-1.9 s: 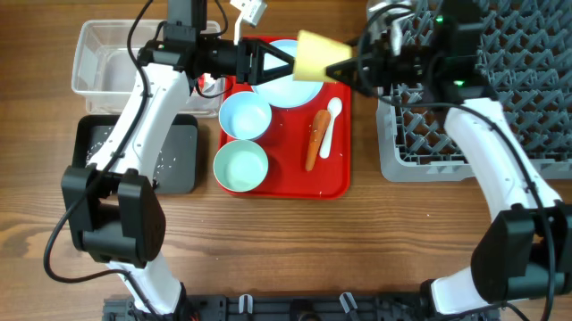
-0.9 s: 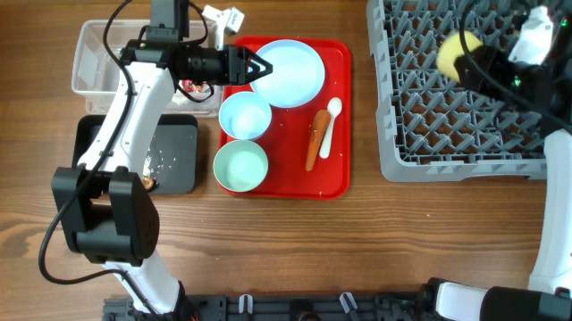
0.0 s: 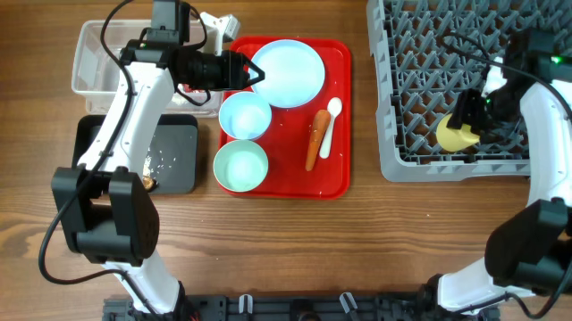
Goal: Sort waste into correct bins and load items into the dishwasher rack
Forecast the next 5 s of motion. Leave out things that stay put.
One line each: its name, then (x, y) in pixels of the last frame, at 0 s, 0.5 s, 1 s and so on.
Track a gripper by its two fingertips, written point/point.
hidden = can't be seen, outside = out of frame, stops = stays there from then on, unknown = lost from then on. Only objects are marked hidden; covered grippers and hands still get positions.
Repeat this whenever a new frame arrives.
yellow cup: (458, 133) (446, 133) stops
orange carrot: (316, 139) (316, 139) (316, 139) (316, 139) (311, 139) (304, 135) (267, 124) (191, 137) (164, 160) stops
robot's left gripper: (251, 76)/(264, 76) (249, 77)/(262, 76) (250, 79)/(267, 79) (312, 113)/(331, 124) (302, 125)/(322, 136) (307, 130)/(315, 134) (280, 101)/(290, 104) (139, 136)/(151, 131) (154, 160)/(163, 153) (150, 168)/(169, 152) (168, 133)/(193, 120)
robot's right gripper: (450, 125)/(478, 135) (436, 117)/(474, 128) (365, 91)/(402, 92) (395, 75)/(434, 83) (397, 77)/(436, 85) (397, 77)/(437, 85) (397, 77)/(437, 85) (397, 77)/(437, 85) (397, 76)/(437, 83) (398, 63)/(438, 70) (384, 11)/(419, 19)

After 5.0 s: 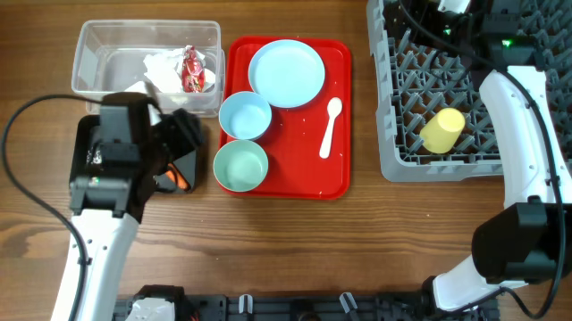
robot's left gripper: (173, 132)/(198, 119) (236, 107)/(262, 103) (287, 103)/(316, 108) (295, 122)/(322, 132) (225, 107)/(260, 106) (208, 109)/(249, 106) (182, 108)/(230, 101) (177, 111)/(226, 104) stops
robot's right gripper: (384, 11)/(419, 19) (381, 24)/(416, 35) (378, 58)/(416, 66) (358, 58)/(396, 61) (329, 76)/(364, 79) (316, 110)/(346, 111) (319, 114)/(341, 116) (323, 114)/(337, 115) (323, 144)/(335, 142) (325, 144)/(331, 143) (345, 127)/(351, 126)

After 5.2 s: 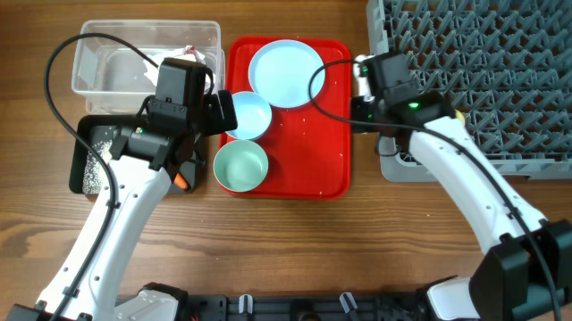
light blue bowl: (245, 116) (245, 116) (245, 116) (245, 116) (258, 104) (291, 74) (324, 45) (403, 15) (446, 15) (432, 20) (418, 28)
robot's left gripper: (177, 111)/(226, 104) (177, 111)/(226, 104) (178, 106)/(226, 98) (125, 130)/(170, 106) (112, 136)/(155, 109) stops
robot's right gripper: (363, 111)/(370, 110) (410, 99)/(419, 99) (357, 84)/(387, 80) (278, 87)/(302, 91) (263, 115)/(280, 118) (276, 119)/(276, 119) (309, 90)/(309, 90) outside (456, 8)/(456, 7) (442, 20)/(444, 20) (389, 41)/(421, 25)

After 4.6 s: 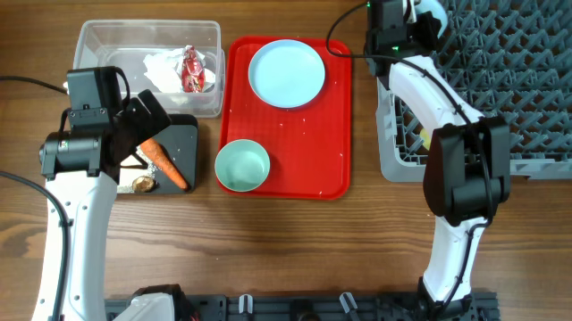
light blue bowl: (429, 20) (415, 30) (404, 37) (404, 37) (404, 37) (404, 37) (404, 37) (404, 37) hidden (404, 37) (404, 37)
mint green bowl: (242, 166) (242, 166) (242, 166) (238, 167) (246, 148) (433, 3) (480, 10) (481, 29) (457, 40) (446, 42) (445, 41)
robot's right gripper: (434, 22)/(437, 21) (385, 41)/(418, 25) (272, 94)/(296, 82) (257, 153)/(261, 153) (274, 140)/(274, 140) outside (488, 5)/(488, 5) (491, 19)/(492, 19) (438, 24)/(466, 9) outside (314, 60)/(355, 60)

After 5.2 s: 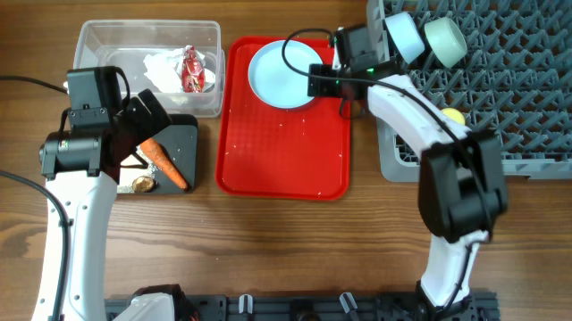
light blue plate: (287, 74) (289, 86) (314, 55) (415, 21) (519, 28) (502, 43) stops
robot's right gripper: (310, 83)/(342, 84) (326, 89)/(327, 89) (350, 51)/(350, 51) outside outside (527, 8)/outside outside (366, 8)/(411, 8) (366, 25)/(410, 26) (417, 102)/(471, 97) (408, 159)/(456, 157)

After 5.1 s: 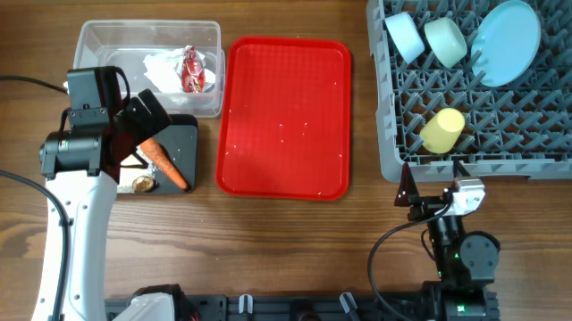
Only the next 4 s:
robot's left gripper: (113, 136)/(156, 109) (113, 136)/(156, 109) (116, 119)/(157, 93) (132, 161)/(171, 149) (140, 176)/(178, 165) stops

